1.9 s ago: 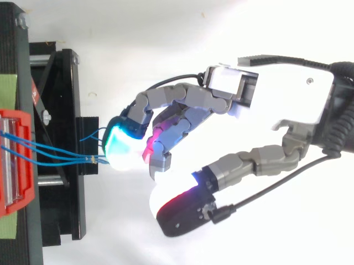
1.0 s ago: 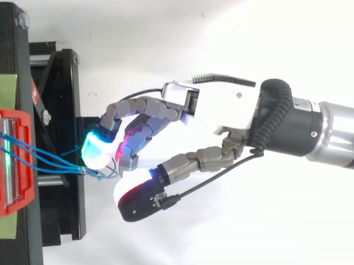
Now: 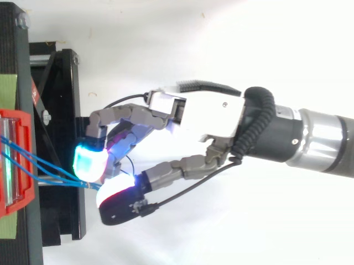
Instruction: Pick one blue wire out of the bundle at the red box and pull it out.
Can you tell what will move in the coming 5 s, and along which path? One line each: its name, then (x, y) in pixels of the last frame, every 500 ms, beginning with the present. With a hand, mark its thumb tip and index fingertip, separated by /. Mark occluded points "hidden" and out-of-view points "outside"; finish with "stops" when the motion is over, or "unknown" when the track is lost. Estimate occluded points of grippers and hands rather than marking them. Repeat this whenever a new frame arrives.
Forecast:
blue wire: (67, 174) (60, 178) (60, 180) (60, 182) (60, 188) (60, 191) (61, 194) (63, 197) (67, 200) (74, 202) (88, 205)
blue wire: (60, 178) (55, 183) (55, 185) (55, 187) (55, 192) (55, 195) (57, 198) (59, 202) (63, 205) (71, 207) (85, 210)
blue wire: (58, 184) (53, 188) (53, 189) (53, 190) (53, 196) (53, 199) (54, 202) (56, 205) (60, 207) (68, 208) (82, 214)
robot hand with glowing fingertips: (100, 203)/(87, 179) (86, 211)/(72, 185) (87, 213)/(72, 189) (87, 214)/(71, 192) (87, 215)/(70, 198) (86, 213)/(71, 203) (85, 215)/(72, 207) (84, 220)/(74, 211) (86, 224)/(78, 215) (92, 225)/(84, 217) (113, 231)/(107, 223)

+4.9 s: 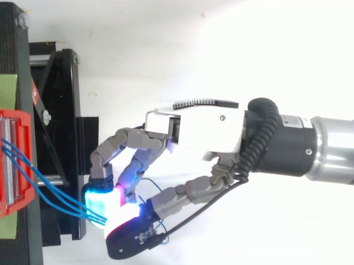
blue wire: (85, 206) (102, 200) (112, 200) (111, 211) (112, 221) (112, 227) (113, 232) (116, 226) (119, 217) stops
blue wire: (82, 211) (98, 205) (107, 205) (107, 217) (109, 227) (109, 232) (109, 236) (111, 234) (113, 229) stops
blue wire: (79, 215) (94, 209) (103, 207) (104, 217) (105, 229) (105, 235) (105, 241) (106, 241) (106, 240) stops
robot hand with glowing fingertips: (108, 232)/(102, 224) (130, 227)/(123, 217) (143, 225)/(137, 216) (149, 239)/(139, 228) (159, 259)/(144, 242) (160, 262)/(147, 250) (160, 264)/(150, 258) (167, 264)/(158, 262) (174, 264)/(166, 264) stops

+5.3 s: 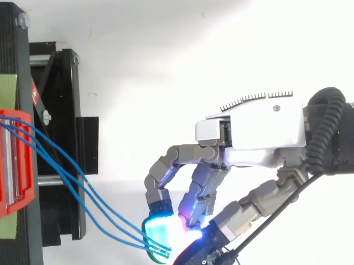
blue wire: (120, 216) (119, 224) (125, 205) (132, 185) (139, 172) (125, 166) (83, 153) (71, 153) (72, 155) (69, 152) (71, 156)
blue wire: (115, 224) (115, 228) (121, 212) (127, 195) (133, 185) (119, 179) (78, 167) (62, 161) (63, 160) (63, 160) (64, 162)
blue wire: (109, 234) (110, 237) (116, 223) (122, 206) (129, 195) (115, 190) (73, 180) (57, 175) stops
robot hand with glowing fingertips: (170, 264)/(164, 259) (164, 261)/(163, 258) (173, 240)/(171, 236) (185, 213)/(179, 211) (197, 198)/(184, 195) (202, 197)/(189, 194) (203, 197)/(196, 200) (206, 197)/(197, 201) (177, 194)/(166, 191) (127, 188)/(115, 176) (88, 186)/(79, 176)

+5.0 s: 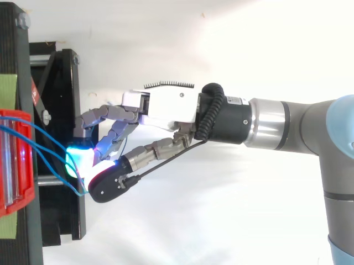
robot hand with glowing fingertips: (88, 186)/(79, 176) (95, 200)/(81, 185) (105, 197)/(90, 182) (112, 199)/(94, 183) (108, 206)/(87, 188) (102, 213)/(76, 190) (104, 209)/(75, 182) (115, 203)/(89, 176) (114, 200)/(88, 176) (103, 203)/(76, 181) (103, 198)/(80, 182)

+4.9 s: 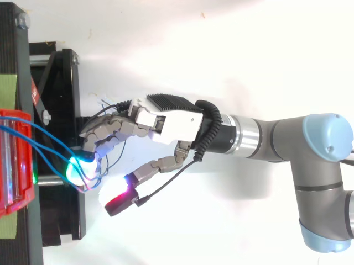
blue wire: (72, 153) (75, 153) (76, 150) (77, 147) (83, 139) (97, 143) (107, 145) (117, 145) (129, 140) (136, 140) (138, 145)
blue wire: (65, 160) (69, 160) (71, 159) (73, 159) (80, 152) (92, 155) (103, 158) (112, 160) (123, 158) (130, 159) (132, 164)
blue wire: (59, 174) (61, 175) (61, 176) (61, 177) (64, 170) (65, 169) (65, 169) (66, 169) (67, 164) (69, 155) (69, 156)
robot hand with glowing fingertips: (103, 202)/(79, 183) (102, 185)/(86, 179) (103, 183)/(88, 178) (104, 181)/(89, 176) (113, 173)/(98, 169) (128, 165)/(113, 160) (146, 168)/(133, 162) (164, 174)/(152, 166) (189, 180)/(177, 168) (200, 186)/(191, 174) (194, 188)/(192, 181)

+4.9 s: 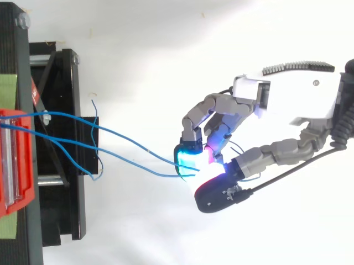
blue wire: (138, 144) (140, 148) (139, 146) (140, 147) (140, 145) (145, 147) (149, 149) (146, 146) (145, 147) (146, 151) (148, 155)
blue wire: (131, 162) (133, 171) (132, 171) (133, 170) (133, 170) (136, 178) (138, 188) (137, 187) (138, 183) (139, 183) (139, 188)
blue wire: (69, 156) (70, 155) (70, 155) (71, 155) (72, 154) (73, 149) (75, 141) (76, 133) stops
robot hand with glowing fingertips: (193, 187)/(191, 180) (197, 193)/(194, 183) (193, 190)/(193, 183) (193, 190)/(193, 182) (194, 189)/(194, 181) (197, 193)/(197, 182) (203, 199)/(198, 184) (193, 189)/(194, 182) (185, 182)/(191, 182) (186, 185)/(191, 183) (183, 187)/(188, 182)

